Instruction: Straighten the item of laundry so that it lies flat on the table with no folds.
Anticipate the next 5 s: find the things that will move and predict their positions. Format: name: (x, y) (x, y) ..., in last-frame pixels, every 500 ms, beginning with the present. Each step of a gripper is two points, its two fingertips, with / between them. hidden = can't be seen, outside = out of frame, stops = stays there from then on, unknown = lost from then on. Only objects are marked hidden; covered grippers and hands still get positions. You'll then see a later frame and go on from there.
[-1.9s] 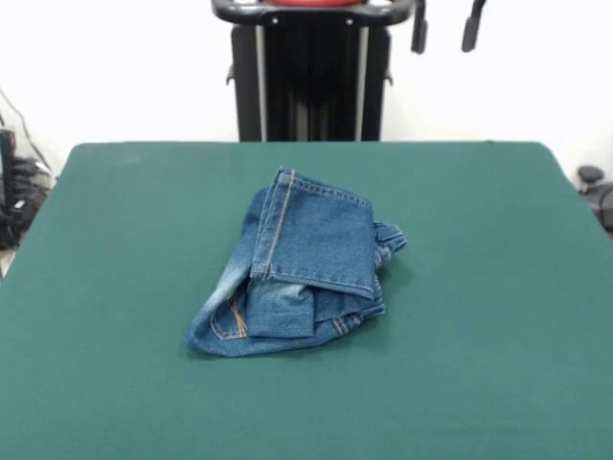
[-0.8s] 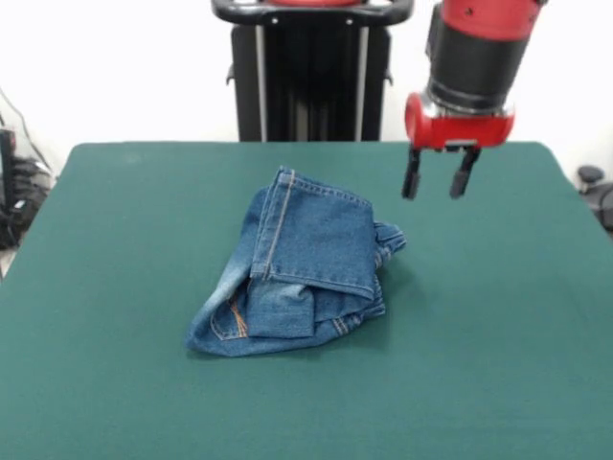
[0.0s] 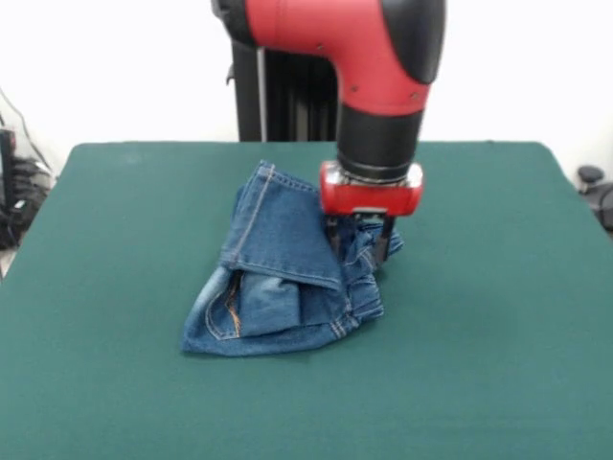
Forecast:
gripper: (370, 267)/(334, 266) (373, 270)/(337, 268) (379, 259)/(342, 258) (388, 208)/(347, 207) (373, 194)/(330, 192) (354, 206)/(311, 205) (318, 217)/(278, 217) (315, 227)/(275, 229) (338, 230)/(300, 234) (332, 220)/(294, 225) (329, 195)/(289, 200)

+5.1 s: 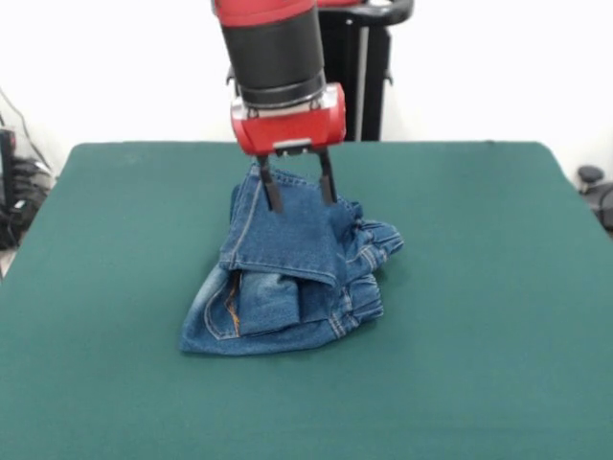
gripper: (329, 197)/(289, 202) (329, 178)/(289, 183) (310, 182)/(271, 186) (296, 195)/(259, 200) (308, 210)/(273, 215) (319, 218)/(285, 223) (317, 218)/(282, 223) (290, 203)/(254, 207) (276, 203)/(239, 207) (284, 221)/(247, 226) (290, 240)/(255, 246)

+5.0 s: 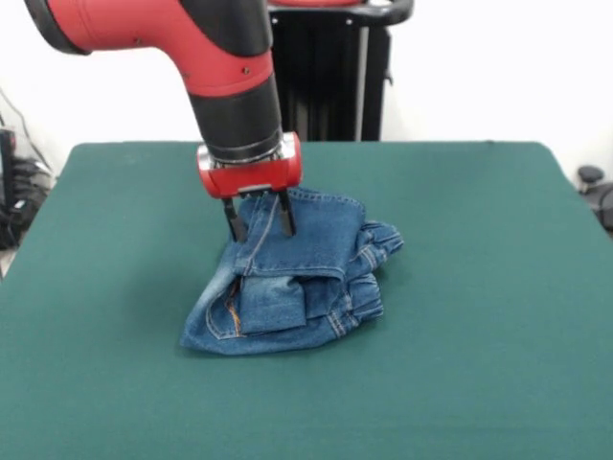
blue denim jeans: (292, 272) (293, 278) (295, 280) (295, 281) (299, 279) (308, 271) (289, 269) (288, 267) (287, 260) (291, 249) (293, 242)
gripper: (290, 239)/(254, 244) (298, 261)/(263, 267) (288, 269)/(272, 271) (281, 271)/(277, 271) (284, 267)/(279, 267) (321, 222)/(316, 222) (405, 169)/(402, 169) (393, 168)/(390, 168) (386, 138)/(383, 139) (402, 72)/(399, 72) (420, 35)/(417, 35)

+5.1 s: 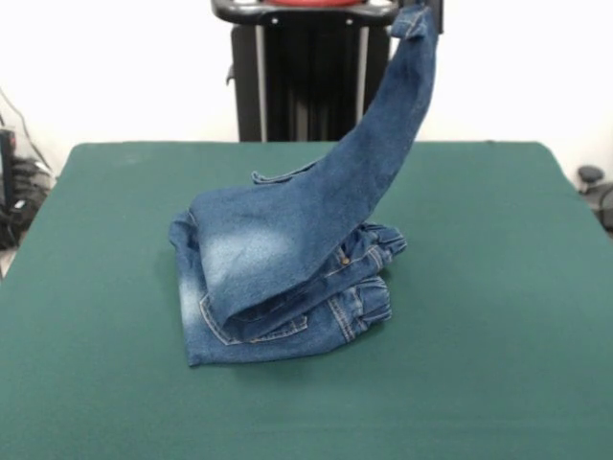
blue denim jeans: (294, 241) (295, 240) (291, 240) (274, 248) (264, 258) (262, 270) (263, 272) (259, 270) (249, 268) (242, 268) (236, 268)
gripper: (424, 35)/(420, 36) (425, 42)/(421, 43) (409, 12)/(406, 13) (309, 13)/(306, 13) (182, 114)/(179, 114) (185, 183)/(183, 183) (193, 195)/(191, 195) (160, 191)/(158, 191) (119, 188)/(116, 188) (101, 200)/(98, 200) (87, 209)/(84, 209)

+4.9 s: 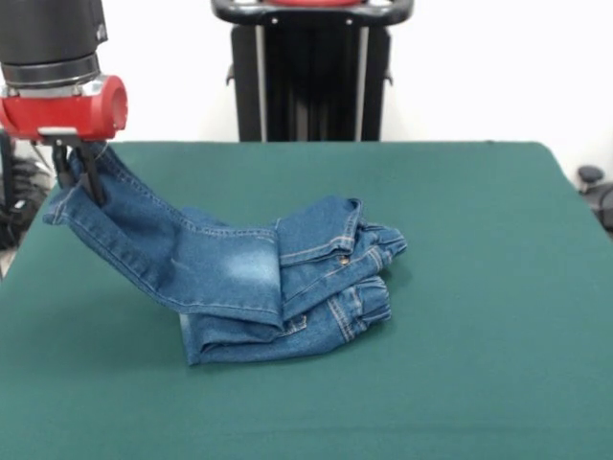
blue denim jeans: (239, 268) (231, 266) (216, 260) (206, 253) (200, 249) (197, 248) (187, 245) (176, 241) (174, 240) stops
gripper: (92, 207)/(89, 207) (75, 208)/(72, 208) (37, 190)/(34, 190) outside outside outside outside outside outside outside outside

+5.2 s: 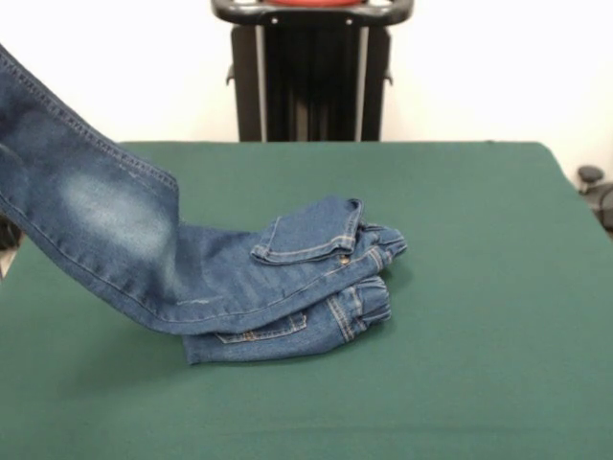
blue denim jeans: (170, 245) (166, 258) (162, 273) (163, 279) (192, 298) stops
gripper: outside outside outside outside outside outside outside outside (18, 135)/outside (28, 163)/outside (22, 197)/outside

